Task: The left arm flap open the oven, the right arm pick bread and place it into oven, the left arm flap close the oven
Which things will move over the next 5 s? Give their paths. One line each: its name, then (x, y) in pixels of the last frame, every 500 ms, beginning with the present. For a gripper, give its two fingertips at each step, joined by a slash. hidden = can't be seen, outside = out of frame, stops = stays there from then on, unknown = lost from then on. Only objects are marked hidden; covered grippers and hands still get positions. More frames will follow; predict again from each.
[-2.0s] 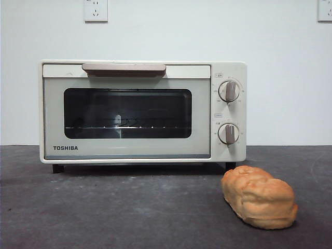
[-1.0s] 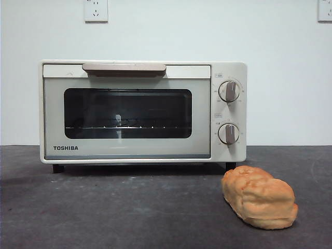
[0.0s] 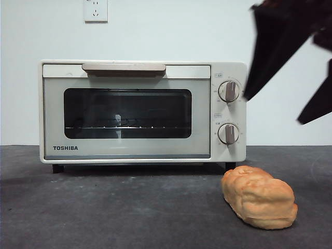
golden bread loaf: (259, 198) (259, 198) (258, 194) (260, 128) (283, 82) (281, 62) (281, 62) (274, 37) (234, 60) (165, 96) (154, 109)
oven door with glass window: (127, 112) (127, 112) (127, 112) (127, 112) (127, 112) (127, 112) (124, 112) (121, 155) (120, 171) stops
left gripper: outside outside outside (14, 25)/(17, 21) (92, 41)/(95, 37) (112, 64)/(115, 61) (126, 69)/(129, 66) (110, 111)/(116, 108) (70, 79)/(77, 76) outside outside
right gripper: (246, 99)/(300, 122) (218, 171)/(276, 171) (227, 188)/(265, 177) (232, 123)/(268, 116) (249, 76)/(292, 68) (247, 58)/(291, 49) (247, 57)/(290, 48) (242, 33)/(284, 22) (206, 55)/(247, 51) (146, 91)/(176, 91) (140, 103)/(168, 107)

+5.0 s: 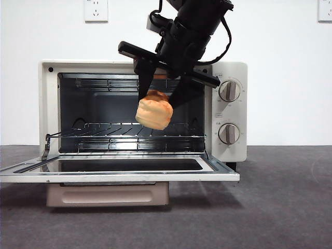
golden bread loaf: (154, 110) (153, 118) (152, 121) (152, 121) (152, 121) (152, 121) (152, 121) (153, 117) (154, 111) (154, 115) (154, 116)
oven door with glass window: (120, 172) (120, 172) (120, 172) (120, 172) (120, 172) (120, 172) (120, 172) (120, 158) (124, 118) (127, 111) (127, 112)
left gripper: outside outside outside outside (17, 99)/(21, 94) (3, 143)/(6, 140) (13, 181)/(18, 178) (21, 178)/(26, 174) (47, 137)/(49, 133) (52, 111)/(54, 108) (45, 94)/(47, 91)
right gripper: (140, 104)/(168, 108) (139, 109)/(173, 116) (135, 92)/(174, 103) (139, 40)/(182, 52) (186, 0)/(226, 5) (228, 0)/(262, 11) (234, 0)/(268, 13) (236, 0)/(270, 13) (236, 0)/(270, 13) (238, 0)/(272, 14) (211, 3)/(248, 24)

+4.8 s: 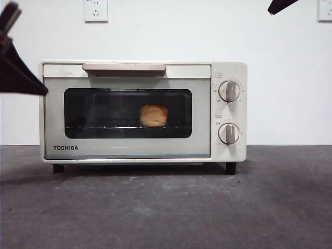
right gripper: (236, 0)/(270, 12) (182, 6)/(222, 37) (185, 5)/(220, 30) (195, 10)/(210, 22) (201, 13)/(204, 19) stops

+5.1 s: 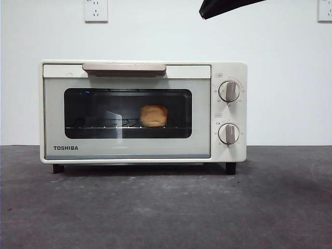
right gripper: (200, 12)/(204, 18) (206, 8)/(210, 15) outside outside outside outside outside outside outside outside outside

